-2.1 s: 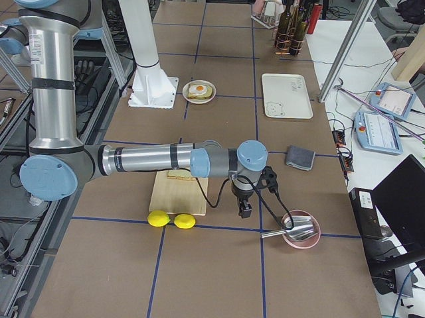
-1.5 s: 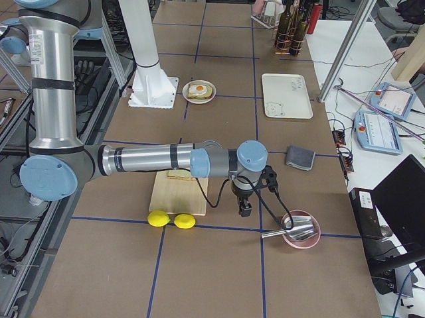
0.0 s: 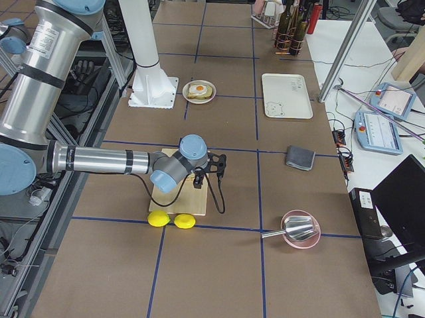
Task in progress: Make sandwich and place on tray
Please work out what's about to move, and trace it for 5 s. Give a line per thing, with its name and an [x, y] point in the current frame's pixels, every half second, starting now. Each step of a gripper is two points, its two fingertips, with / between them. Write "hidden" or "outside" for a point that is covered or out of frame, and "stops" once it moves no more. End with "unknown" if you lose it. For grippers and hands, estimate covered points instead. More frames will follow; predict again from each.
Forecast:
plain bread slice: [181, 172] [181, 172] [181, 172] [181, 172] [181, 172] [181, 172] [181, 172] [181, 163] [181, 153] [187, 131] [193, 108]
robot's right gripper: [204, 164]/[201, 183] [197, 160]/[193, 178] [192, 163]/[188, 181] [188, 167]/[183, 183] [185, 168]/[181, 182] [184, 172]/[181, 182] [183, 176]/[182, 178] [181, 174]/[181, 175] [183, 157]/[183, 158] [199, 126]/[199, 127] [201, 97]/[201, 98]

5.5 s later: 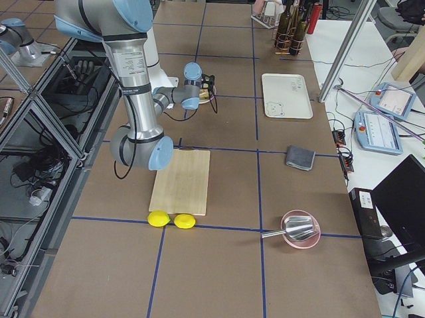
robot's left gripper: outside outside outside outside outside [235, 7]/[231, 9] [228, 27]/[225, 27] [215, 49]/[215, 50] [202, 68]/[203, 70] [197, 77]/[198, 80] [196, 81]/[197, 83]
robot's right gripper: [197, 89]/[196, 89] [197, 89]/[196, 90] [198, 91]/[198, 92] [200, 90]/[199, 95] [202, 82]/[199, 97] [204, 96]/[200, 112] [213, 111]/[206, 127] [215, 115]/[208, 131] stops

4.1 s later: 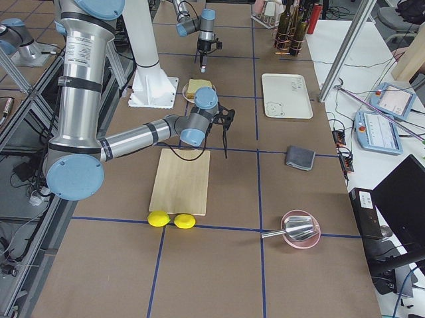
plain bread slice: [200, 85] [200, 85] [200, 86] [200, 87] [207, 84] [217, 80] [229, 78] [250, 82] [271, 85] [283, 88] [285, 89]
round white plate: [199, 92] [199, 92] [199, 92] [199, 92] [206, 90] [216, 86] [229, 84] [250, 88] [271, 91] [284, 94] [284, 94]
bread slice with fried egg: [199, 91] [199, 91] [199, 91] [199, 91] [206, 89] [216, 86] [229, 83] [250, 87] [270, 90] [283, 92] [284, 93]
robot's left gripper: [200, 72]/[201, 74] [197, 78]/[198, 81] [196, 82]/[197, 84] [196, 83]/[197, 84] [197, 82]/[197, 82] [200, 80]/[201, 80] [220, 76]/[220, 76] [246, 79]/[246, 79] [264, 82]/[264, 82] [267, 87]/[268, 87] [267, 88]/[269, 88]

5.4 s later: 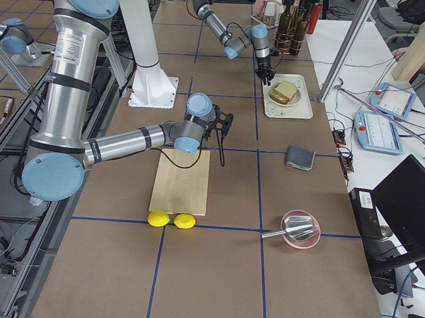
robot's left gripper: [264, 85]/[267, 86] [250, 66]/[253, 66] [243, 39]/[244, 41] [246, 8]/[243, 13] outside outside outside outside stops
robot's right gripper: [216, 118]/[209, 135] [218, 120]/[210, 138] [220, 142]/[214, 162] [224, 162]/[220, 183] [236, 170]/[234, 192] [227, 190]/[228, 213] [216, 194]/[217, 218] [219, 194]/[220, 218] stops

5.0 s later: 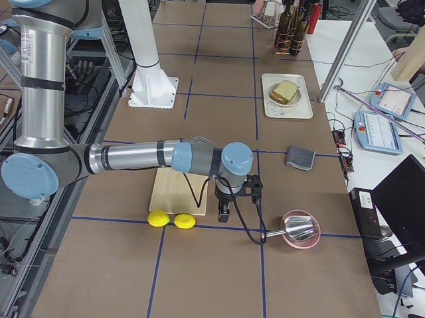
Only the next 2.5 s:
robot's left gripper: outside outside outside outside/[230, 1] stops
robot's right gripper: [222, 194]/[221, 217] [226, 192]/[227, 215] stops

